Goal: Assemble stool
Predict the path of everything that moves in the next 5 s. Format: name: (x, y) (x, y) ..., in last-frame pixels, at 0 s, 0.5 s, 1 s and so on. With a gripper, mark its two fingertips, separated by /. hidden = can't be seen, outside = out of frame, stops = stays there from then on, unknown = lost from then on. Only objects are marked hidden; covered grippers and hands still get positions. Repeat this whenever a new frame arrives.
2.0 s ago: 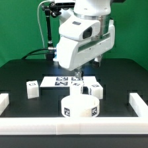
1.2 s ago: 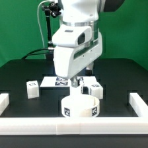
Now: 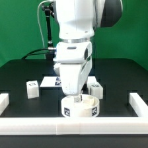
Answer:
round white stool seat: (80, 107) (80, 107) (79, 107) (78, 107) (87, 108) (107, 109) (118, 111) stops
gripper: (78, 101)/(83, 91) (79, 105)/(83, 94) (80, 102)/(81, 98) (80, 100)/(81, 99) (88, 99)/(88, 99) (111, 101)/(111, 101) (119, 104)/(119, 104) (118, 108)/(119, 100) (117, 94)/(121, 84) (97, 86)/(104, 79) (93, 86)/(103, 79)

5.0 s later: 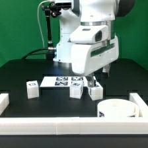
gripper: (93, 86)/(103, 79) (85, 87)/(105, 82) (85, 87)/(108, 84) (87, 90)/(109, 88) (89, 90)/(112, 88) (89, 92)/(110, 90) (86, 93)/(108, 90) (85, 92)/(106, 89) (87, 94)/(107, 91) (92, 94)/(102, 92) (95, 83)/(105, 81)

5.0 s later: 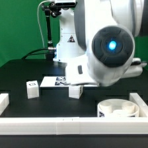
white stool leg: hidden hidden (107, 75) (110, 73) (113, 72) (118, 73) (119, 74) (124, 82) (125, 88) (124, 91) (123, 93)
gripper: (95, 83)/(105, 81) (96, 80)/(107, 78) (99, 76)/(111, 74) (101, 77)/(113, 75) (106, 70)/(120, 68) (110, 70)/(124, 69) (112, 71)/(126, 69) (117, 82)/(132, 78) (117, 85)/(131, 82) (116, 88)/(131, 85) (115, 90)/(130, 87)

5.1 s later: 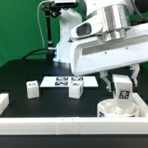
round white stool seat: (118, 111) (117, 111) (115, 110) (116, 111) stops
white stool leg: (123, 93) (122, 96) (120, 96) (118, 97) (117, 97) (118, 97) (120, 97) (122, 96) (119, 95) (114, 96) (114, 96)
gripper: (115, 90)/(129, 87) (114, 94)/(129, 91) (112, 93)/(126, 91) (106, 94)/(132, 90) (106, 87)/(136, 82) (108, 86)/(137, 80) (108, 87)/(137, 81) (115, 84)/(142, 75) (118, 86)/(143, 75) (119, 90)/(133, 78) (117, 91)/(118, 79)

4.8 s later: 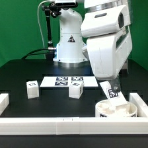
round white stool seat: (116, 111) (116, 111) (116, 111) (116, 111) (116, 111) (117, 111) (118, 112) (120, 112) stops
white stool leg: (114, 96) (114, 96) (114, 96) (114, 96) (114, 96) (114, 97) (118, 97) (122, 96) (123, 96) (125, 96) (129, 95)
gripper: (117, 90)/(123, 78) (115, 90)/(116, 80) (114, 85)/(115, 77) (113, 89)/(113, 80) (112, 92)/(113, 83) (112, 90)/(113, 85) (112, 90)/(113, 85) (121, 90)/(124, 84) (123, 89)/(127, 84) (121, 89)/(130, 84) (122, 88)/(137, 85)

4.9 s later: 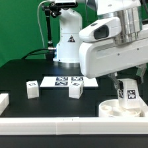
white stool leg: (129, 95) (130, 95) (132, 95) (134, 95) (136, 95) (137, 96) stops
gripper: (122, 89)/(136, 85) (123, 88)/(139, 85) (125, 87)/(140, 86) (128, 88)/(140, 89) (134, 85)/(141, 88) (135, 84)/(142, 89) (138, 79)/outside (136, 79)/outside (136, 79)/outside (133, 83)/outside (132, 86)/outside

